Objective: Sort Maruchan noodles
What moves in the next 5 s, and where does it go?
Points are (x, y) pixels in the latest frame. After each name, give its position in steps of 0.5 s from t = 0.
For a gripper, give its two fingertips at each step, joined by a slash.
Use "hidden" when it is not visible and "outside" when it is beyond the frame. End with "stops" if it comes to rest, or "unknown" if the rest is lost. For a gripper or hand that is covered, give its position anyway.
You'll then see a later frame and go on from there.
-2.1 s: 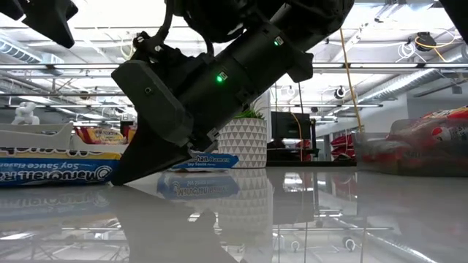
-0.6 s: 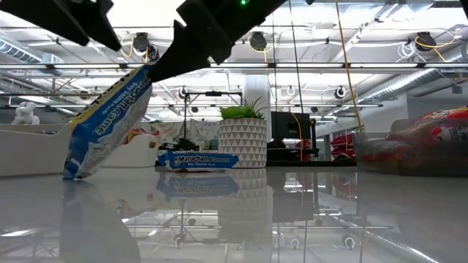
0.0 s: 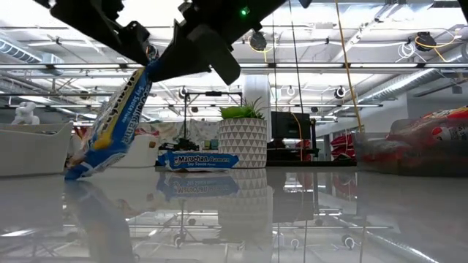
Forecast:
blue soy sauce ramen packet: (113, 123) (113, 119) (110, 119) (111, 116) (124, 116) (131, 116) (132, 115) (133, 116) (135, 118) (118, 127) (112, 128)
robot's left gripper: (147, 66)/(117, 50) (132, 101)/(100, 82) (118, 109)/(82, 84) (109, 105)/(63, 79) (121, 108)/(106, 100) (111, 97)/(97, 90) (113, 98)/(101, 93) (114, 98)/(104, 93) (121, 97)/(113, 92) (122, 96)/(114, 90) (119, 92)/(109, 84)
robot's right gripper: (153, 76)/(153, 76) (148, 69)/(148, 69) (147, 68)/(147, 68) (144, 64)/(144, 64) (144, 64)/(144, 64) (144, 63)/(144, 63) (158, 42)/(163, 40) (193, 79)/(207, 87) (180, 72)/(199, 96) (165, 104)/(187, 123) (113, 132)/(141, 148)

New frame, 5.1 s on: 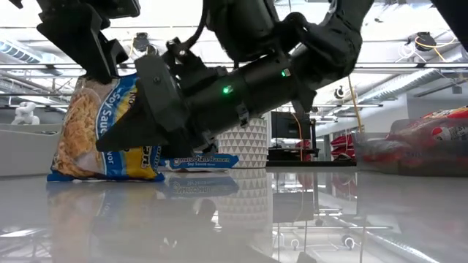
blue soy sauce ramen packet: (111, 128) (120, 107) (128, 86) (154, 62) (174, 41) (175, 37) (175, 34) hidden hidden hidden hidden
robot's left gripper: (117, 91)/(108, 83) (103, 85)/(90, 76) (106, 69)/(89, 53) (135, 8)/outside (166, 24)/outside (173, 43)/(166, 25) (165, 36)/(159, 24) outside outside outside outside
robot's right gripper: (105, 141)/(135, 153) (116, 114)/(127, 118) (131, 64)/(140, 71) (166, 15)/(171, 24) (171, 18)/(176, 25) (174, 13)/(179, 20) outside/(191, 1) outside outside outside outside

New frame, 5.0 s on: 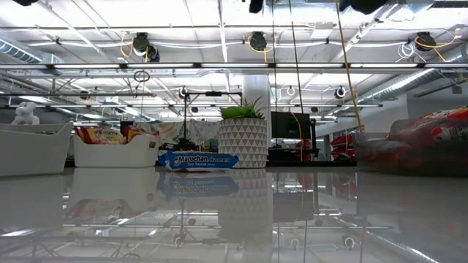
blue soy sauce ramen packet: hidden hidden hidden hidden hidden (194, 16) (190, 35) (182, 59) (172, 56) (160, 37) (154, 29)
robot's left gripper: outside outside outside outside outside outside outside (188, 19)/outside (178, 36)/(166, 16) (167, 44)/(155, 23) (172, 38)/(163, 21)
robot's right gripper: outside outside outside outside outside (200, 4)/(204, 13) (202, 17)/(205, 28) (198, 61)/(201, 70) (190, 52)/(192, 61) (185, 48)/(188, 56) (177, 28)/(180, 36)

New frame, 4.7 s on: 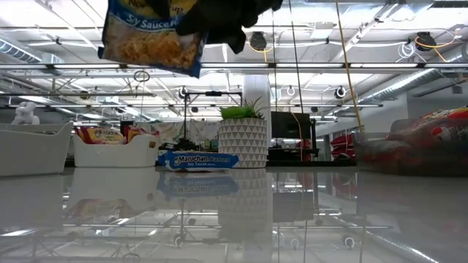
blue soy sauce ramen packet: (154, 28) (155, 30) (158, 30) (116, 44) (73, 59) (31, 73) (26, 90) (21, 108) (35, 120) (55, 124) (59, 128)
white plastic bin: (31, 150) (31, 150) (31, 150) (31, 150) (31, 150) (31, 150) (31, 150) (30, 150) (34, 150) (41, 147) (43, 145)
robot's left gripper: (174, 40)/(163, 19) (171, 35)/(164, 24) (168, 33)/(160, 23) outside (70, 25)/(53, 18) (49, 71)/(31, 69) (32, 90)/(15, 90) (23, 108)/(5, 108) (42, 117)/(29, 119) (73, 120)/(70, 123) (77, 120)/(75, 120)
robot's right gripper: (176, 28)/(179, 37) (177, 28)/(180, 36) (179, 30)/(183, 37) outside/(207, 14) outside outside/(213, 1) outside/(215, 3) outside/(214, 3) outside/(214, 3) outside/(214, 3) outside/(221, 13)

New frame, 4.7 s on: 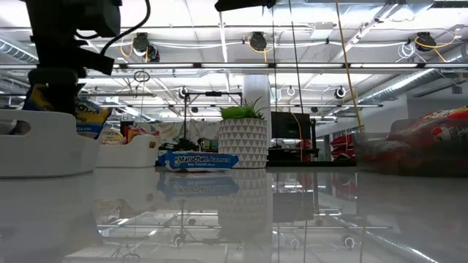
blue soy sauce ramen packet: (62, 126) (56, 129) (50, 133) (45, 136) stops
robot's left gripper: (73, 122)/(71, 125) (78, 116)/(77, 117) (79, 110)/(79, 109) (79, 109)/(79, 110) (89, 74)/(94, 70) (106, 62)/(106, 51) (105, 55)/(103, 43) (98, 62)/(92, 53) (98, 63)/(92, 53) (100, 62)/(93, 53) (105, 63)/(99, 57)
robot's right gripper: outside/(215, 3) outside/(222, 12) outside/(222, 6) outside/(222, 5) (213, 12)/(219, 24) (233, 89)/(242, 93) (226, 123)/(235, 121) (227, 140)/(235, 138) (235, 149)/(243, 147) (242, 166)/(249, 164) (230, 170)/(238, 168)

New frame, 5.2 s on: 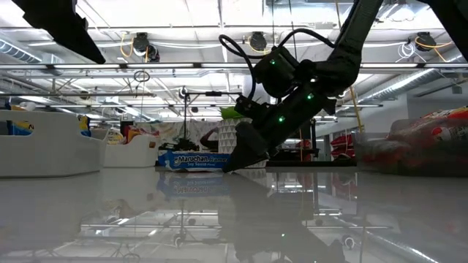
blue soy sauce ramen packet: (198, 161) (195, 152) (196, 142) (212, 123) (222, 91) (223, 39) (225, 1) (223, 3) (221, 5) stops
robot's left gripper: (105, 64)/(99, 57) (103, 65)/(99, 56) (102, 73)/(99, 67) (112, 72)/(111, 66) (146, 69)/(142, 66) (161, 39)/(159, 25) (176, 16)/outside (192, 2)/outside (195, 1)/outside (198, 2)/outside (198, 1)/outside
robot's right gripper: (227, 167)/(235, 165) (231, 165)/(231, 165) (224, 118)/(224, 118) (224, 77)/(224, 77) (232, 60)/(232, 60) (236, 5)/(236, 5) outside outside outside outside outside

